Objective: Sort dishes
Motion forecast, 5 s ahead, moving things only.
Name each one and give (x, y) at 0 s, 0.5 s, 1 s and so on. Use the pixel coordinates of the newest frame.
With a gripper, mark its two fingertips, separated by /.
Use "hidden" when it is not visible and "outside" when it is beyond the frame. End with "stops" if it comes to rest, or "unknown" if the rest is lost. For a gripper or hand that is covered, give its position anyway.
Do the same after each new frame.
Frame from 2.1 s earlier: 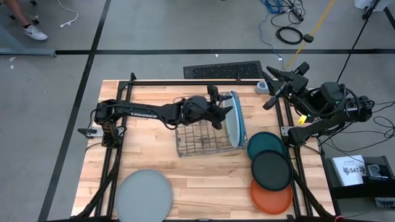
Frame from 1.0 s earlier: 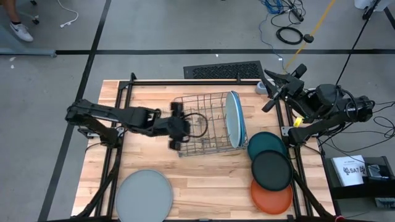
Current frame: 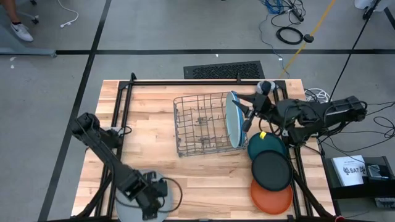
large grey plate: (144, 197) (144, 197) (144, 197) (144, 197) (144, 197) (144, 197) (144, 197) (144, 197) (147, 195) (150, 190) (150, 188)
robot's left gripper: (158, 194)/(158, 205) (150, 175)/(150, 184) (157, 162)/(157, 172) (154, 162)/(153, 170) (157, 166)/(155, 174) (158, 165)/(157, 174) (156, 167)/(155, 175) (157, 168)/(156, 175) (157, 167)/(156, 169) (157, 163)/(157, 163) (158, 159)/(158, 159)

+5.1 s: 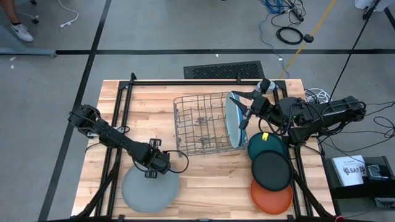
large grey plate: (151, 187) (154, 185) (156, 182) (156, 181) (156, 179) (157, 179) stops
robot's left gripper: (158, 158)/(158, 158) (160, 155)/(160, 155) (164, 153)/(164, 153) (158, 153)/(158, 156) (146, 154)/(148, 162) (146, 152)/(149, 159) (146, 153)/(148, 159) (150, 155)/(151, 160) (150, 155)/(151, 159) (150, 157)/(151, 161) (152, 157)/(152, 158)

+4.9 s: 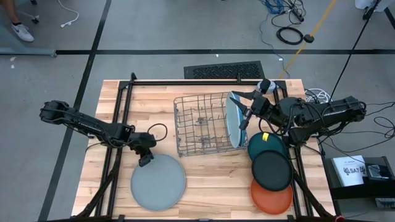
large grey plate: (158, 182) (157, 181) (157, 180) (177, 150) (203, 128) (213, 118) (217, 119) (219, 121) (221, 121) (223, 120) (230, 120)
robot's left gripper: (151, 157)/(151, 158) (157, 158)/(157, 158) (159, 154)/(159, 154) (164, 121)/(164, 121) (198, 111)/(198, 111) (213, 112)/(213, 112) (214, 119)/(214, 119) (217, 118)/(217, 118) (223, 119)/(222, 119) (225, 117)/(222, 121) (227, 95)/(227, 105)
robot's right gripper: (229, 97)/(232, 92) (229, 97)/(232, 92) (229, 97)/(232, 92) (229, 98)/(232, 93) (229, 102)/(231, 97) (232, 102)/(234, 97) stops

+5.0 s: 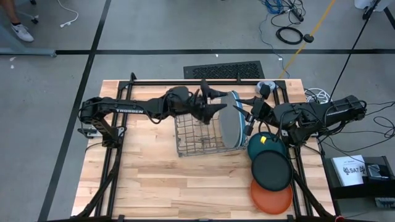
black plate: (272, 170) (272, 170) (272, 170) (272, 170) (272, 170) (272, 170) (272, 170) (272, 168) (269, 164) (263, 160) (229, 168)
robot's left gripper: (227, 95)/(227, 105) (207, 87)/(211, 99) (170, 106)/(174, 114) (166, 124)/(166, 125) (167, 141)/(167, 142) (166, 150)/(166, 150) stops
robot's right gripper: (232, 105)/(235, 100) (232, 105)/(234, 100) (235, 104)/(238, 99) (255, 119)/(257, 113) (262, 150)/(264, 145) (254, 165)/(256, 159) (251, 179)/(255, 174) (251, 178)/(257, 172) (255, 176)/(255, 176) (258, 178)/(258, 178) (231, 184)/(231, 184)

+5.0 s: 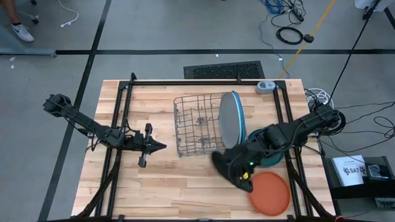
black plate: (229, 168) (207, 125) (195, 118) (197, 116) (200, 118) (202, 123) (202, 129) (201, 133) (201, 132) (201, 129) (217, 119)
robot's left gripper: (166, 147)/(166, 148) (166, 147)/(166, 147) (166, 147)/(166, 147) (165, 151)/(165, 151) (164, 145)/(164, 145) (175, 105)/(177, 116) (195, 113)/(189, 123) (194, 126)/(190, 130) (191, 129)/(189, 131) (187, 133)/(186, 134) (205, 127)/(204, 128)
robot's right gripper: (231, 184)/(231, 184) (200, 138)/(200, 138) (193, 138)/(193, 138) (194, 131)/(194, 131) (204, 131)/(204, 131) (208, 141)/(208, 141) (210, 147)/(210, 147) (211, 149)/(211, 149) (211, 150)/(210, 147) (210, 142)/(208, 132) (210, 120)/(211, 110)

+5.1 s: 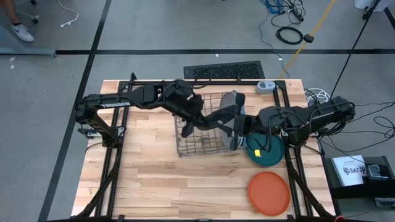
black plate: (220, 117) (214, 110) (209, 112) (210, 116) (212, 121) (215, 123) (216, 123) (218, 123) stops
robot's left gripper: (209, 125)/(209, 125) (213, 114)/(214, 115) (211, 114)/(211, 114) (213, 120)/(214, 120) (215, 126)/(216, 126) (217, 126)/(219, 127) (218, 124)/(223, 126) (222, 122)/(227, 125) (221, 125)/(226, 129) (216, 119)/(220, 126) (194, 119)/(198, 128)
robot's right gripper: (210, 123)/(212, 114) (220, 125)/(222, 118) (226, 128)/(228, 122) (229, 128)/(231, 122) (229, 128)/(231, 122) (229, 128)/(230, 122) (229, 128)/(231, 122) (229, 128)/(231, 122) (229, 128)/(231, 122) (229, 127)/(231, 121) (229, 136)/(231, 131)

